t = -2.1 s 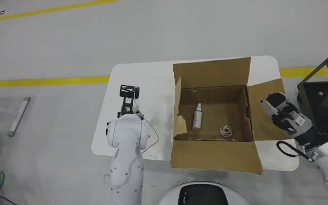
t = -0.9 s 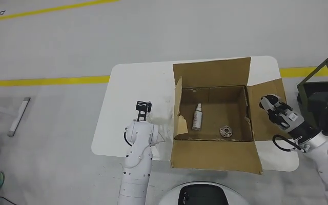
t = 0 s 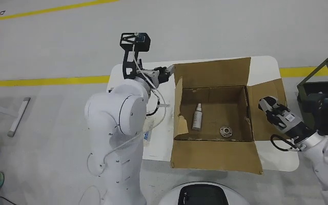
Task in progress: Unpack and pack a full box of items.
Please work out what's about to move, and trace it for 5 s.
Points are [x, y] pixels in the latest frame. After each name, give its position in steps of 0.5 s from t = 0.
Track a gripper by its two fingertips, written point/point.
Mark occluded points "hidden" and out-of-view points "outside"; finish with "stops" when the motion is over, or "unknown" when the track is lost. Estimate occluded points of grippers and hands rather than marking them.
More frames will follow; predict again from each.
cardboard box flap: [179, 108] [179, 108] [174, 109] [163, 110] [162, 112] [163, 111] [166, 109] [168, 108] stops
robot's left gripper: [138, 66]/[176, 69] [199, 87]/[200, 88] [181, 95]/[181, 95] [158, 94]/[158, 94] [157, 101]/[157, 101] [151, 97]/[161, 99] [124, 86]/[160, 88] [122, 87]/[157, 88] stops
robot's right gripper: [259, 100]/[259, 100] [262, 103]/[262, 103] [260, 103]/[260, 103] [255, 104]/[256, 104] [256, 104]/[256, 104] [256, 100]/[257, 100] [220, 106]/[220, 106] [210, 107]/[211, 107] [211, 107]/[211, 107] [212, 106]/[212, 106] [201, 111]/[202, 111]

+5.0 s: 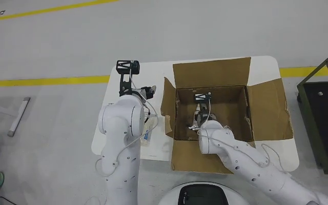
white spray bottle: [197, 118] [197, 118] [197, 118] [197, 118] [233, 120] [269, 121] [304, 123] [277, 145] [274, 144] stops
robot's right gripper: [201, 111]/[202, 111] [191, 112]/[205, 111] [191, 116]/[205, 115] [195, 115]/[201, 115] [222, 95]/[228, 98] [293, 89]/[296, 93] [298, 124]/[305, 127] [274, 137]/[281, 138] [268, 138]/[284, 140] [291, 118]/[316, 127] [313, 83]/[314, 83]

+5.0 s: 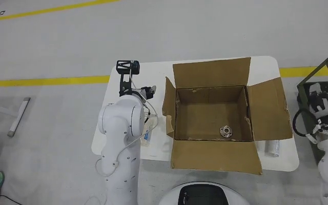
round metal flange: [226, 132] [226, 132] [226, 132] [226, 132] [226, 132] hidden hidden hidden hidden [213, 120] [214, 104]
robot's right gripper: [313, 83]/[314, 83] [232, 92]/[232, 92] [227, 93]/[228, 93] [217, 102]/[217, 102] [224, 121]/[225, 121] [218, 129]/[230, 123] [219, 133]/[234, 125] [220, 133]/[233, 127] [223, 132]/[228, 129] [212, 119]/[214, 118] [215, 102]/[215, 102]

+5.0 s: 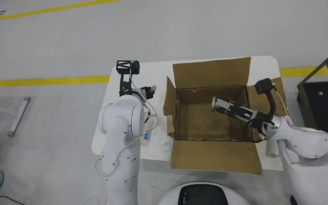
round metal flange: [214, 104] [218, 106] [304, 91] [310, 104] [295, 123] [290, 137] [288, 143] stops
robot's right gripper: [215, 102]/[215, 102] [218, 103]/[218, 104] [311, 75]/[310, 76] [314, 118]/[316, 118] [283, 124]/[286, 124] [294, 138]/[297, 139] [290, 143]/[293, 143] [284, 144]/[291, 145] [286, 132]/[301, 134] [315, 94]/[316, 94] [320, 81]/[320, 81]

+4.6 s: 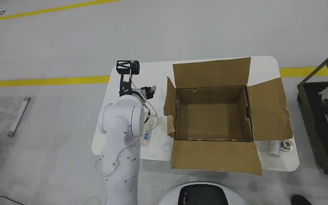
clear plastic water bottle: [146, 129] [146, 129] [146, 129] [146, 129] [146, 129] [146, 129] [146, 129] [146, 129] [145, 128] [143, 121] [138, 90]
robot's left gripper: [122, 87]/[157, 88] [122, 87]/[157, 88] [122, 87]/[157, 88] [121, 98]/[156, 99] [124, 121]/[154, 125] [127, 121]/[156, 125] [129, 125]/[156, 128] [130, 128]/[156, 129] [131, 133]/[156, 134] [136, 131]/[148, 131] [123, 107]/[136, 105]
robot's right gripper: [324, 87]/[324, 87] [320, 81]/[321, 81] outside [314, 76]/[314, 76] [317, 79]/[318, 79] [319, 77]/[319, 77] [316, 76]/[317, 76] stops

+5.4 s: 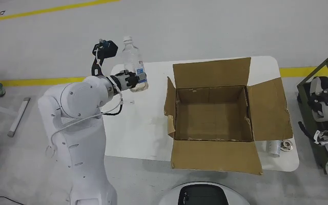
clear plastic water bottle: [134, 66] [184, 71] [191, 86] [195, 91] [200, 97] [204, 105] [205, 107] [209, 114] [200, 115] [194, 120] [194, 121]
robot's left gripper: [131, 77]/[145, 76] [177, 83]/[192, 85] [183, 96]/[197, 99] [170, 99]/[183, 99] [174, 100]/[187, 100] [196, 114]/[210, 114] [195, 114]/[210, 115] [201, 122]/[215, 123] [193, 123]/[207, 123] [188, 124]/[201, 126] [181, 117]/[212, 119]
robot's right gripper: [313, 76]/[314, 76] [320, 80]/[320, 80] [321, 80]/[321, 80] [314, 79]/[314, 79] [315, 78]/[315, 78] outside outside outside outside outside outside

